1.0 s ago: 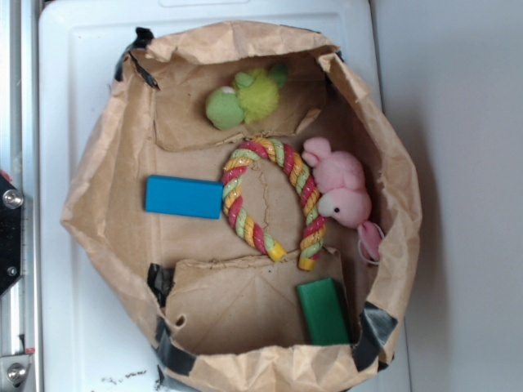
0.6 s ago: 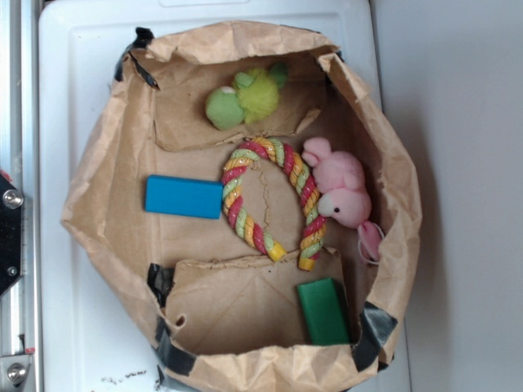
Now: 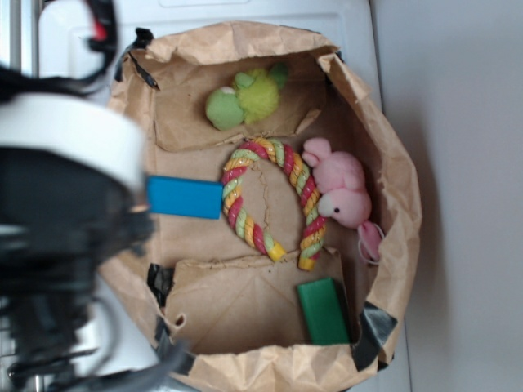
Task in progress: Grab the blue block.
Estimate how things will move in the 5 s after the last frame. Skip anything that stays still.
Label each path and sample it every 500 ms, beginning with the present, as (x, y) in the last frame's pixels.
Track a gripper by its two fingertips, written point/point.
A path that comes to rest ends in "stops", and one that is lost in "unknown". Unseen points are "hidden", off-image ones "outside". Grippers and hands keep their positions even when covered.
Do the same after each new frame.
black robot gripper: (33, 184)/(29, 302) (159, 163)/(154, 274) (216, 120)/(208, 229) (206, 118)/(198, 225) (202, 124)/(193, 228) (205, 131)/(198, 228) (205, 147)/(198, 233) (196, 156)/(189, 239) (188, 165)/(180, 245) (200, 169)/(194, 245) (200, 169)/(194, 243)

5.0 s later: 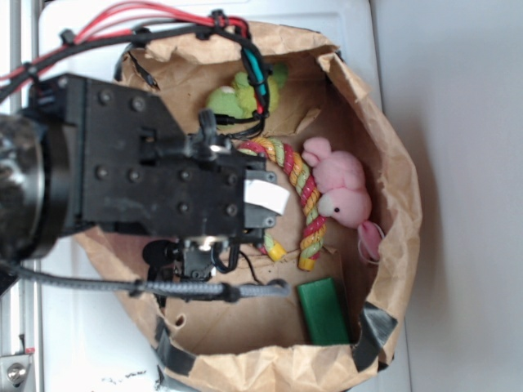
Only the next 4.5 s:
blue block: hidden hidden hidden hidden (184, 197) (184, 197) (186, 200) (186, 199) (191, 196) (195, 186)
black robot gripper: (200, 169)/(194, 243) (206, 172)/(199, 242) (209, 176)/(203, 239) (203, 172)/(196, 236) (195, 163)/(187, 234) (194, 166)/(185, 231) (199, 182)/(190, 222) (202, 181)/(193, 222) (219, 176)/(212, 221) (233, 163)/(228, 214)

